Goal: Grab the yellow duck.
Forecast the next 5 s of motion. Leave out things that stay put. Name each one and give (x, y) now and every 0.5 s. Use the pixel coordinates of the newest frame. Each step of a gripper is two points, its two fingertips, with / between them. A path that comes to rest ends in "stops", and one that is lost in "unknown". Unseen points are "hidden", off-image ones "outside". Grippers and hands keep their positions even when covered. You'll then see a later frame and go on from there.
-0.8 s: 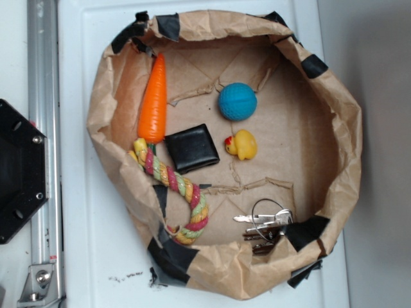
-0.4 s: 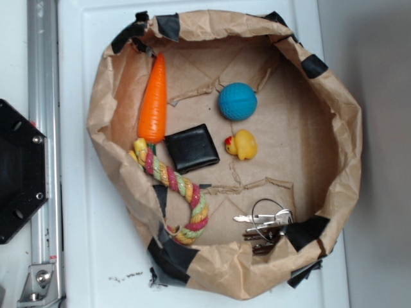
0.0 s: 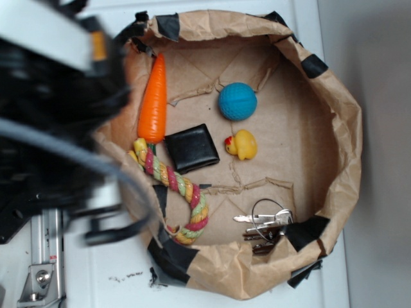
blue ball: (237, 101) (237, 101) (237, 101) hidden hidden hidden hidden hidden (238, 97) (240, 97) (230, 97)
black robot gripper: (100, 58)/(106, 176) (176, 72)/(188, 168) (222, 80)/(238, 164) (233, 87)/(250, 164) (248, 101)/(266, 170) (251, 108)/(268, 171) (250, 107)/(265, 162) (249, 106)/(263, 157) (248, 107)/(264, 163) (251, 109)/(267, 166) (236, 106)/(252, 162)

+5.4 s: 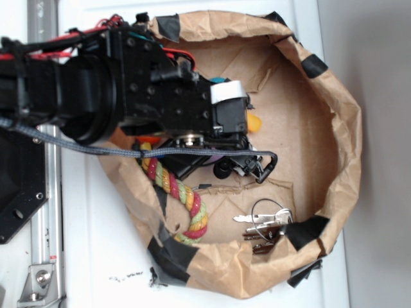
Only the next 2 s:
yellow rubber duck: (247, 124) (253, 130) hidden hidden hidden
blue ball: (220, 96) (224, 96) (238, 95) (245, 95) (245, 97)
black robot gripper: (220, 103)/(236, 158) (230, 104)/(246, 158) (247, 108)/(261, 162) (254, 114)/(265, 158) (250, 119)/(259, 151)

